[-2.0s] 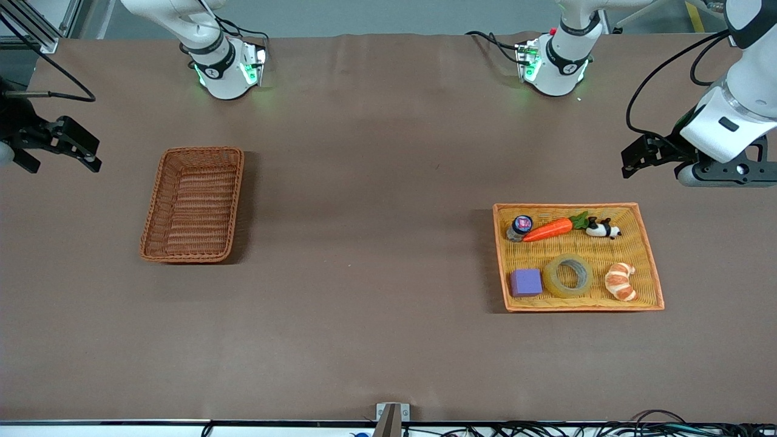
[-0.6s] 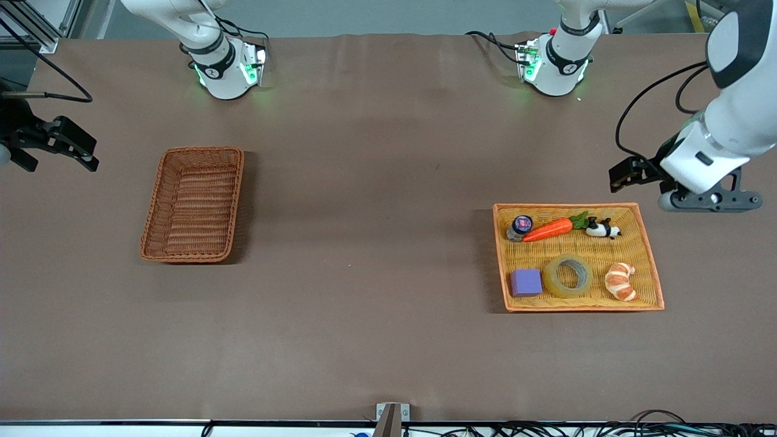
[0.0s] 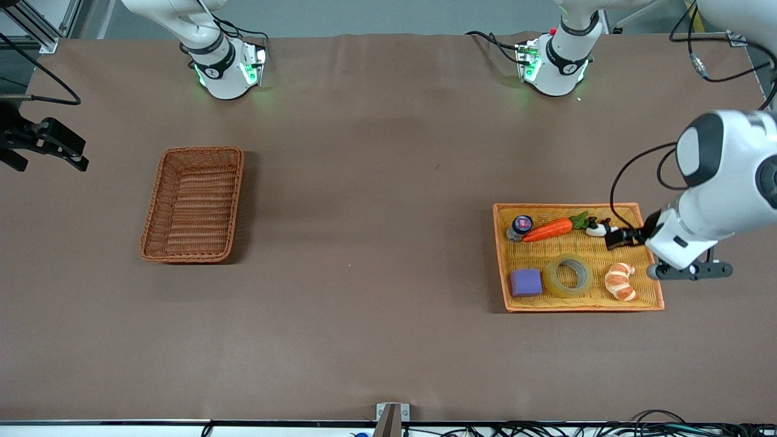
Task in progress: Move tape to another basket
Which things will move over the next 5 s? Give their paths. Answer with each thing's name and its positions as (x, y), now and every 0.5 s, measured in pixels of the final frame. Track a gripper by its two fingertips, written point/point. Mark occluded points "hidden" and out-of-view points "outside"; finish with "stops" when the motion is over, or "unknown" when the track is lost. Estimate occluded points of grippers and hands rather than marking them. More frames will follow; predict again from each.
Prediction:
yellowish tape roll: (567, 276) (567, 276) (567, 276) (567, 276) (586, 276) (519, 248) (420, 222) (354, 217) (347, 222) (351, 226) (352, 227)
robot's left gripper: (609, 246)/(649, 244) (595, 274)/(630, 272) (572, 269)/(603, 269) (579, 277)/(587, 277) (600, 277)/(609, 277) (542, 249)/(551, 252) (415, 222)/(423, 224) (360, 221)/(367, 224) (354, 222)/(362, 224) (347, 222)/(373, 230) (402, 211)/(442, 216)
robot's right gripper: (27, 166)/(84, 166) (28, 166)/(85, 166) (36, 166)/(92, 165) (36, 166)/(92, 165) (36, 166)/(93, 165) (36, 166)/(93, 165) (37, 166)/(93, 165) (37, 166)/(93, 165) (35, 166)/(92, 165) (16, 164)/(74, 164) (86, 202)/(136, 198)

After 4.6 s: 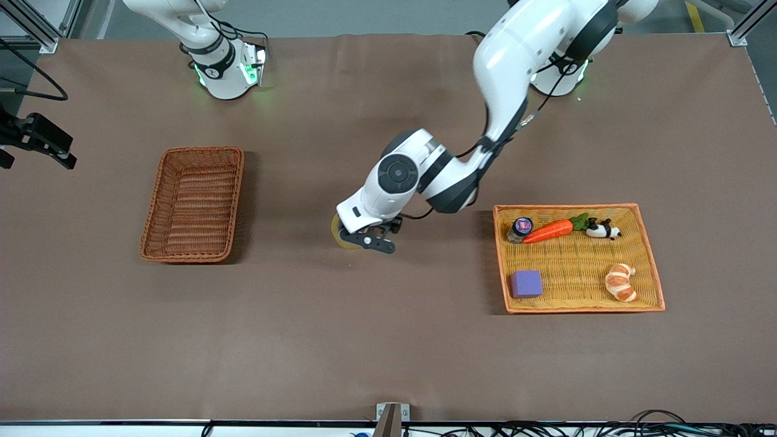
yellowish tape roll: (352, 227) (352, 227) (352, 227) (352, 227) (352, 227) (352, 227) (348, 228) (339, 229) (293, 234) (204, 217) (199, 198)
robot's left gripper: (350, 218)/(380, 228) (425, 216)/(466, 219) (528, 233)/(570, 231) (588, 219)/(633, 218) (594, 193)/(636, 192) (611, 195)/(657, 194) (624, 178)/(672, 177) (628, 178)/(675, 177) (639, 180)/(686, 178) stops
robot's right gripper: (15, 164)/(72, 165) (112, 213)/(160, 208) (215, 229)/(253, 226) (287, 220)/(321, 218) (313, 219)/(344, 219) (322, 219)/(353, 222) (323, 222)/(346, 224) (323, 228)/(330, 229) (268, 233)/(277, 234) (181, 220)/(190, 219) (177, 202)/(185, 201)

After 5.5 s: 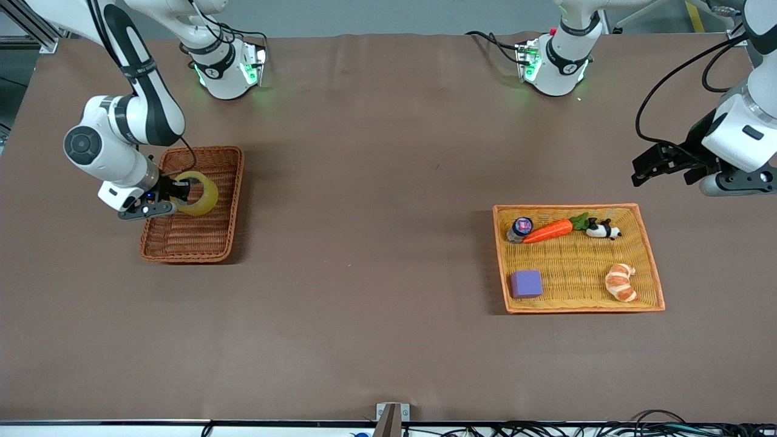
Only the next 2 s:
robot's right gripper: (176, 199)/(183, 198) (177, 200)/(189, 198) (147, 217)/(181, 212) (93, 211)/(135, 205) (29, 172)/(81, 166)

